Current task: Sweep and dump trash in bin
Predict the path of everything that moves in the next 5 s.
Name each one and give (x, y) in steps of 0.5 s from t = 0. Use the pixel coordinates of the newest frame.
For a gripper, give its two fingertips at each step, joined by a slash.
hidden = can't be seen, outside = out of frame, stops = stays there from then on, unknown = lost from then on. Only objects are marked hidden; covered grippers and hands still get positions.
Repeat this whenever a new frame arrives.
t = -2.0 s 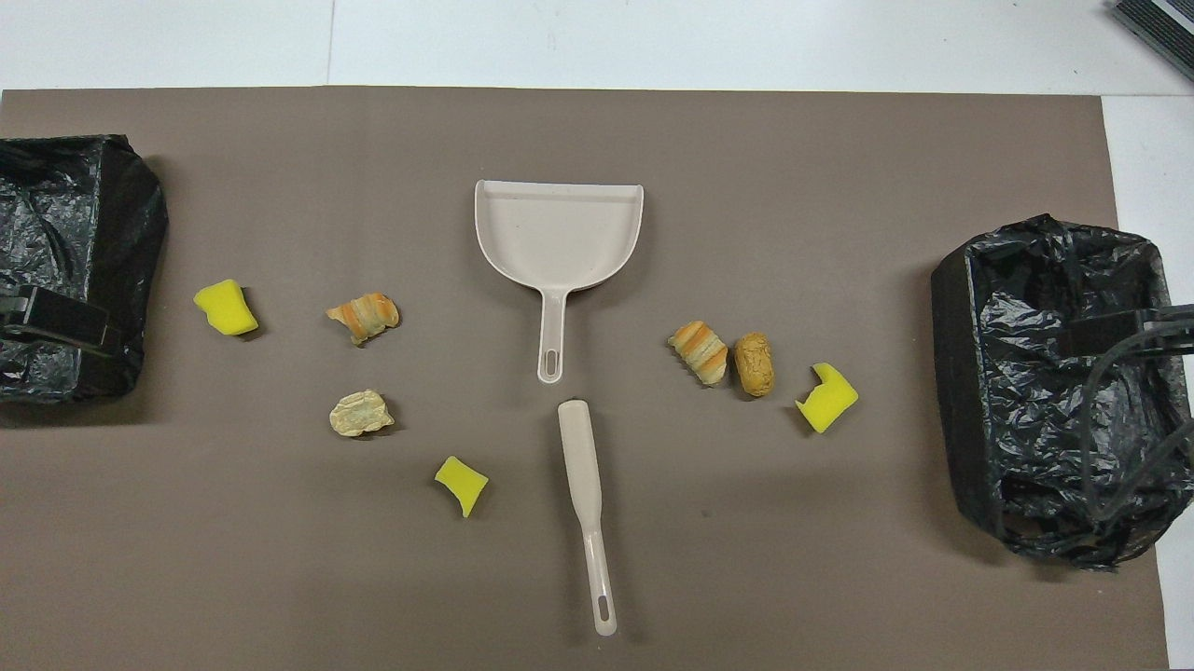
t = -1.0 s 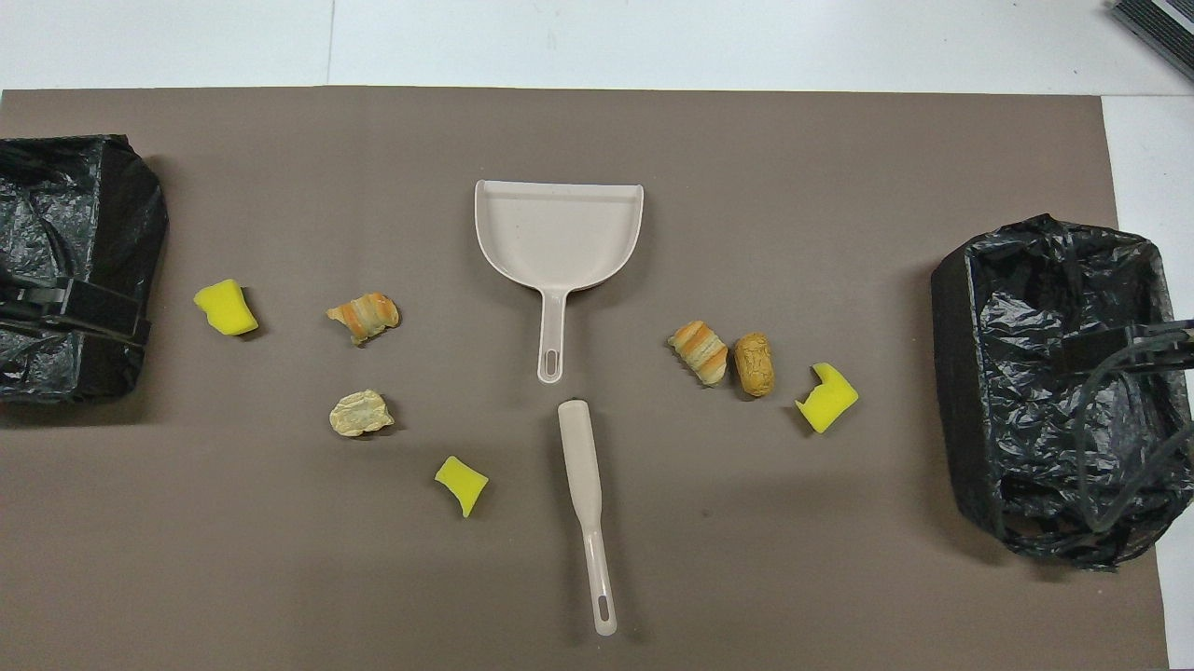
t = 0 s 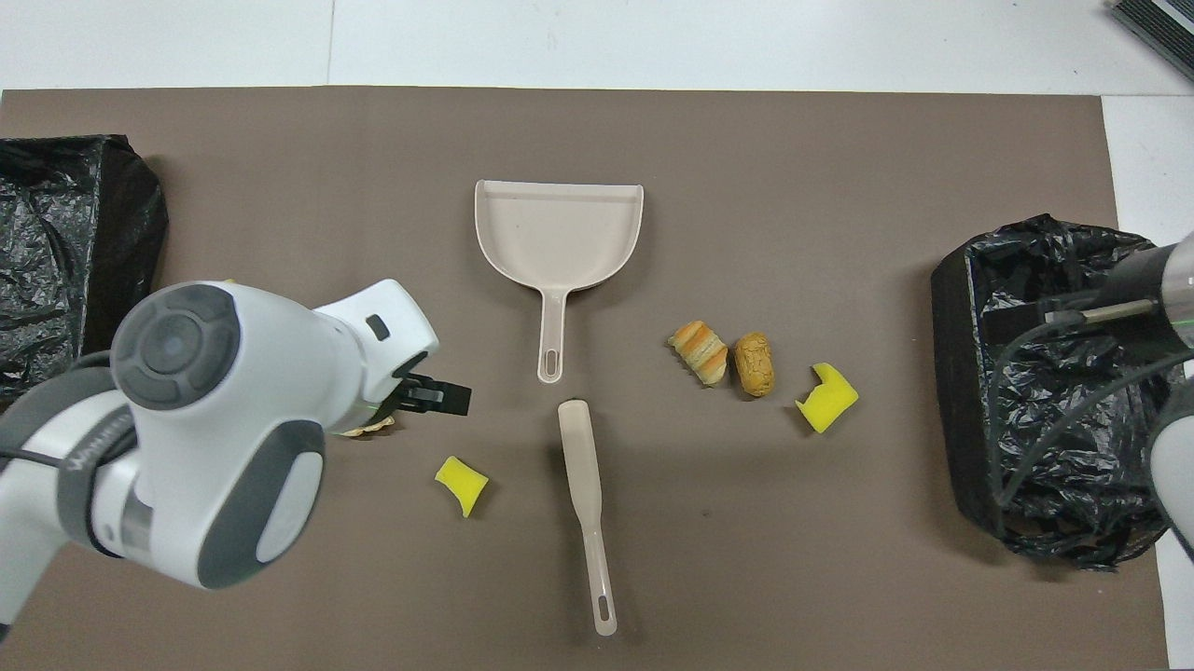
beige dustpan: (558, 248) (558, 248) (558, 248) (558, 248) (558, 248) (560, 247) (563, 246) (591, 256) (614, 307) (609, 357) (588, 401)
beige hand brush: (588, 507) (588, 507) (588, 507) (588, 507) (593, 507) (563, 539) (514, 590) (417, 548) (300, 456) (234, 397) (219, 374)
yellow sponge chunk: hidden (226, 308) (226, 308) (226, 308) (226, 308) (226, 308) (226, 308) (226, 308) (226, 308) (234, 308) (250, 308)
yellow sponge wedge: (461, 485) hidden (461, 485) (461, 485) (461, 485) (461, 485) (461, 485) (423, 469) (410, 464) stops
robot's left gripper: (454, 398)/(376, 386) (572, 479)/(500, 465) (625, 558)/(554, 542) (626, 570)/(573, 559) (608, 564)/(588, 560) (579, 621)/(559, 616) outside (415, 638)/(392, 637) (321, 524)/(295, 527) (187, 437)/(162, 442) (199, 424)/(177, 427)
robot's right gripper: (1083, 312)/(985, 325) (1040, 281)/(947, 294) (805, 279)/(723, 268) (628, 332)/(553, 311) (575, 356)/(507, 346) (569, 353)/(528, 349) (564, 351)/(540, 349) (614, 355)/(587, 358) (716, 379)/(696, 398) (755, 360)/(750, 386) (719, 396)/(718, 423)

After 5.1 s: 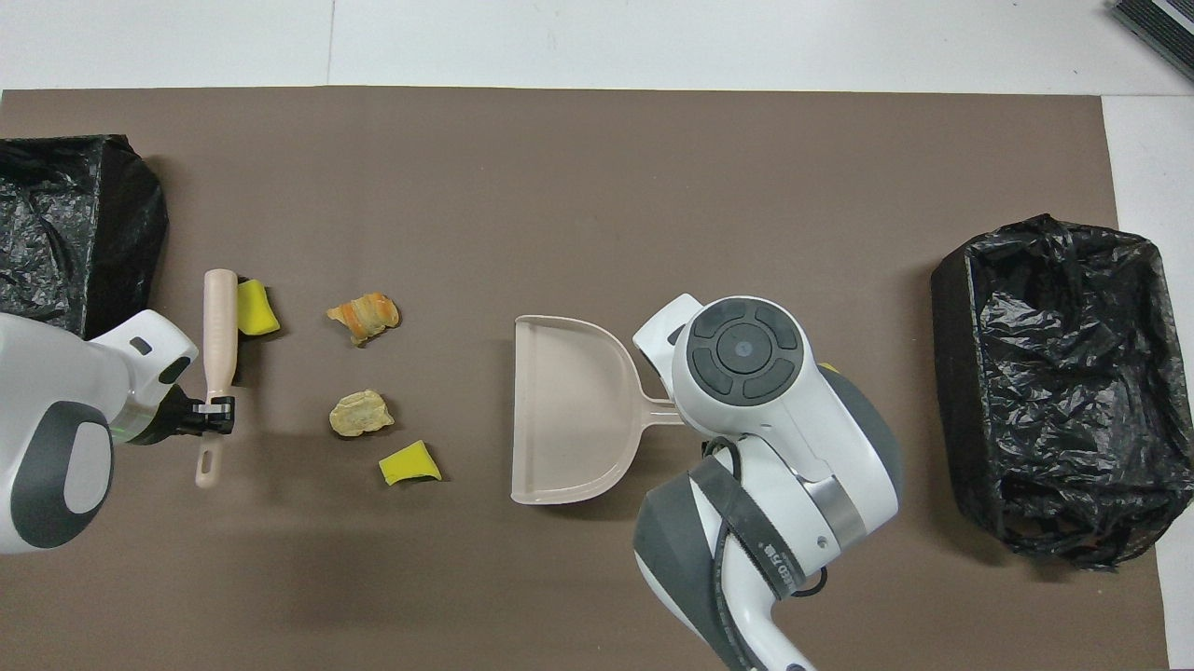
beige dustpan: (584, 410) (591, 410) (595, 396) (591, 391) stops
beige hand brush: (216, 369) (346, 376) (386, 373) (382, 340) (436, 368) (508, 425) (501, 438) (428, 453) (366, 511) (374, 534) (428, 485)
yellow sponge chunk: (254, 308) (391, 317) (444, 338) (448, 339) (489, 364) (592, 425) (587, 411) stops
yellow sponge wedge: (410, 464) (410, 464) (410, 464) (410, 464) (410, 464) (410, 464) hidden (410, 464) (410, 464) (418, 461) (456, 439)
torn bread piece: (364, 317) (446, 321) (489, 319) (493, 319) (506, 325) (537, 345) (563, 353) stops
torn bread piece: (360, 414) (364, 412) (360, 414) (362, 417) (362, 417) hidden hidden hidden (362, 417) (367, 412) (383, 380)
robot's left gripper: (224, 422)/(202, 425) (343, 428)/(324, 428) (376, 429)/(357, 426) (365, 392)/(347, 389) (429, 417)/(411, 412) (500, 487)/(481, 481) (506, 508)/(486, 503) (458, 487)/(437, 495) (390, 548)/(371, 561) (406, 582)/(386, 593) (472, 522)/(455, 533)

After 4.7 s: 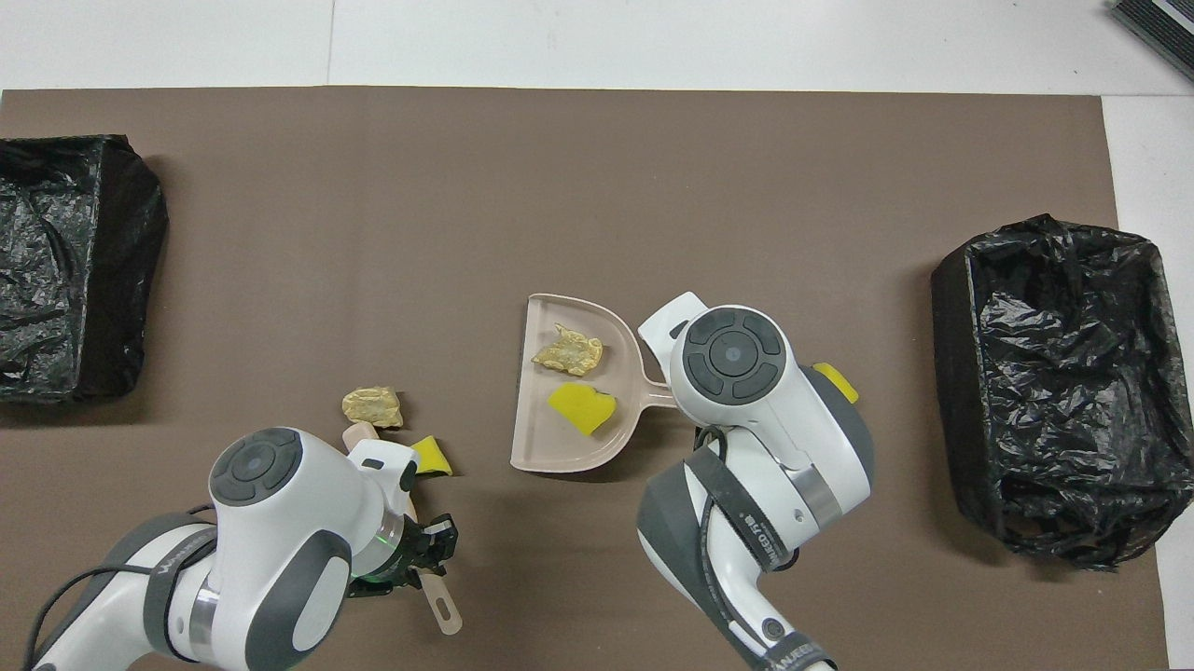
beige dustpan: (586, 384) (586, 384) (586, 384) (586, 384) (586, 384) (586, 384) (586, 384) (586, 383) (596, 377) (653, 349) (821, 319)
beige hand brush: (397, 522) (456, 451) (561, 437) (436, 403) (395, 415) (413, 434) (511, 455) (485, 438) (421, 405) (434, 423) (511, 485)
yellow sponge chunk: (582, 406) (582, 406) (618, 381) (609, 389) (608, 390) (608, 390) (611, 389) (614, 387) (625, 381) (682, 355) (848, 326)
yellow sponge wedge: (425, 458) (484, 420) (585, 384) (488, 387) (492, 383) (516, 394) (562, 429) (579, 436) (588, 429) (641, 405) (807, 380)
torn bread piece: (569, 350) (569, 350) (576, 340) (573, 344) (573, 345) (576, 345) (588, 346) (598, 346) (608, 339) (664, 310) (827, 277)
torn bread piece: (371, 406) (393, 355) (397, 352) hidden hidden (443, 361) (544, 378) (556, 382) (564, 375) (617, 347) (775, 318)
robot's left gripper: (435, 565)/(417, 576) (496, 492)/(478, 502) (589, 490)/(569, 495) (467, 453)/(447, 460) (363, 453)/(342, 462) (431, 484)/(411, 488) (529, 515)/(509, 514) (502, 493)/(482, 496) (433, 456)/(412, 461) (432, 472)/(411, 476) (547, 537)/(526, 540)
robot's right gripper: (712, 387)/(709, 411) (713, 387)/(710, 411) (713, 387)/(710, 411) (713, 387)/(710, 411) (713, 387)/(710, 411) (713, 387)/(710, 411) (713, 387)/(710, 411) (713, 387)/(710, 411) (721, 381)/(719, 404) (776, 363)/(772, 388) (956, 320)/(954, 346)

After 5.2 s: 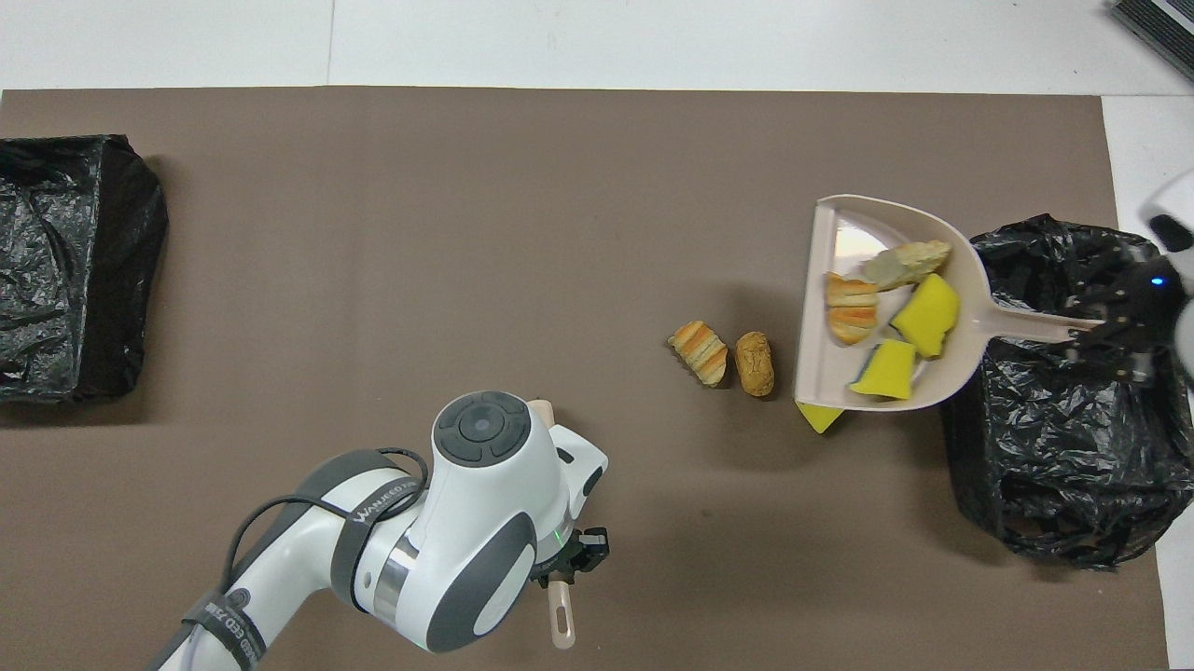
beige dustpan: (901, 308) (1111, 377) (1131, 362) (1127, 358) (1126, 351) (1090, 318) (995, 264) (938, 231) (937, 231) (836, 198) (787, 184)
beige hand brush: (550, 514) (534, 555) stops
yellow sponge chunk: (927, 315) (1139, 375) (1126, 358) (1047, 361) (1028, 375) hidden hidden (1032, 378) (1032, 378) hidden hidden
yellow sponge wedge: (886, 371) (1102, 437) (1105, 426) (1039, 422) (1019, 430) (1019, 432) (1019, 432) (1019, 432) (1019, 432) hidden hidden
torn bread piece: (905, 265) (1108, 327) (1089, 312) (1017, 304) (1002, 309) hidden hidden (1007, 309) (1007, 309) hidden hidden
torn bread piece: (851, 308) (1055, 379) (1051, 378) (1002, 379) (996, 386) hidden hidden (996, 386) (996, 386) hidden hidden
robot's left gripper: (568, 569)/(546, 573) (554, 609)/(534, 613) (560, 602)/(518, 611) (485, 491)/(411, 507) (329, 391)/(246, 406) (207, 339)/(110, 348) (171, 326)/(72, 335) (153, 335)/(51, 340) stops
robot's right gripper: (1055, 319)/(1055, 346) outside outside outside outside outside (1163, 311)/(1141, 344) (1163, 311)/(1141, 344) (1123, 314)/(1098, 344) (982, 285)/(957, 309) (896, 296)/(869, 313)

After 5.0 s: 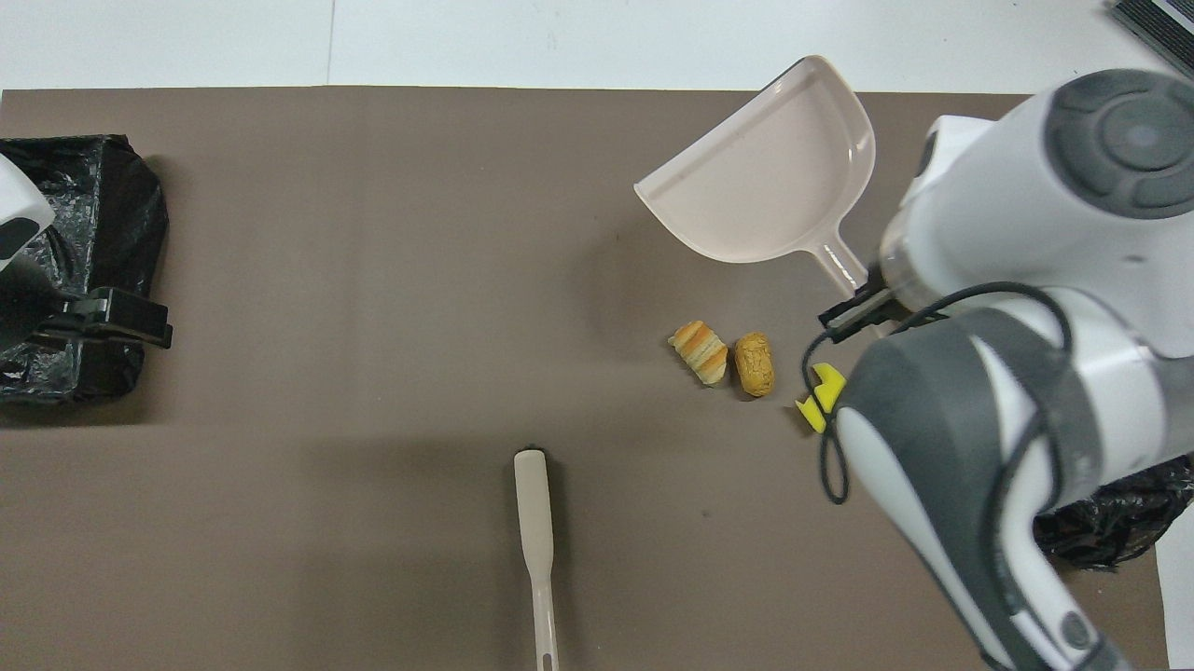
beige dustpan: (784, 183) (614, 229) (560, 256) (542, 273) stops
beige hand brush: (539, 557) (539, 557) (539, 557) (539, 557) (539, 557) (539, 557) (539, 557) (539, 557) (539, 557) (555, 562) (648, 537)
robot's left gripper: (157, 335)/(56, 338) (157, 335)/(56, 338) (158, 336)/(56, 339) (162, 340)/(61, 343) (183, 329)/(86, 331) (220, 282)/(126, 280) (324, 247)/(245, 243) (368, 243)/(293, 240) (384, 248)/(309, 243) (444, 273)/(372, 263) (529, 316)/(460, 303)
robot's right gripper: (880, 298)/(853, 314) (649, 353)/(622, 357) (552, 379)/(528, 380) (555, 381)/(528, 380) (601, 376)/(526, 374) (639, 432)/(554, 431) (591, 603)/(512, 610) (588, 621)/(517, 630) (570, 623)/(522, 630) (565, 629)/(545, 632) (658, 613)/(635, 614)

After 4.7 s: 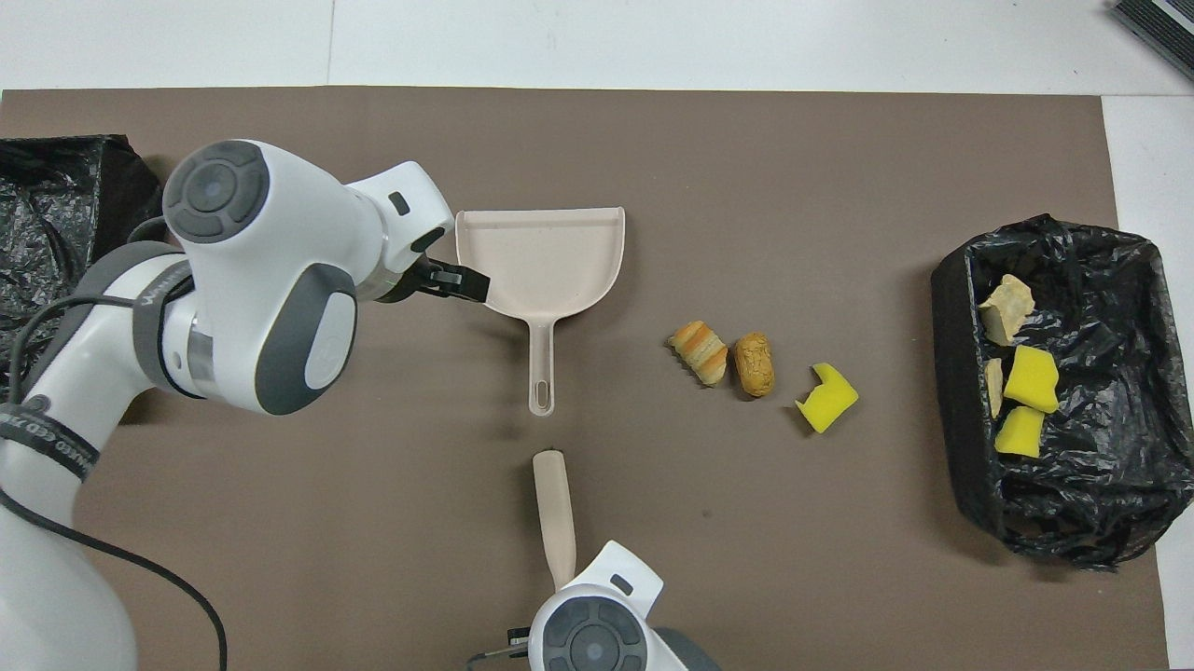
beige dustpan: (541, 274) (541, 274) (541, 274) (542, 274) (539, 279) (513, 283) (492, 300) (501, 322) (534, 345) (557, 363) (551, 359)
beige hand brush: (563, 565) (692, 523) (829, 432) (880, 401) (854, 416) (775, 431) (790, 408) (821, 414) (797, 433) (723, 438) (665, 446)
striped croissant piece: (700, 350) (700, 350) (700, 350) (700, 350) (700, 350) (676, 354) (651, 355) (642, 356) (644, 357) (644, 361) (577, 349)
small brown bread roll: (754, 363) (754, 363) (754, 363) (754, 363) (754, 363) (719, 365) (696, 367) (688, 367) (688, 367) (683, 369) (616, 365)
notched yellow sponge piece: (826, 397) (826, 397) (826, 397) (826, 397) (801, 408) (721, 414) (697, 415) (690, 416) (690, 416) (678, 419) (607, 414)
robot's left gripper: (472, 288)/(401, 274) (544, 322)/(477, 312) (581, 375)/(518, 365) (569, 376)/(524, 371) (537, 385)/(513, 379) (446, 366)/(427, 353) (383, 353)/(369, 335) (360, 340)/(360, 317) (418, 357)/(419, 333) (434, 376)/(434, 353) (433, 379)/(433, 356)
robot's right gripper: (581, 630)/(560, 633) (710, 598)/(687, 600) (847, 493)/(824, 495) (926, 447)/(905, 451) (902, 470)/(882, 474) (799, 491)/(780, 492) (781, 487)/(760, 488) (860, 485)/(837, 484) (820, 498)/(800, 497) (737, 505)/(718, 505) (617, 527)/(598, 526)

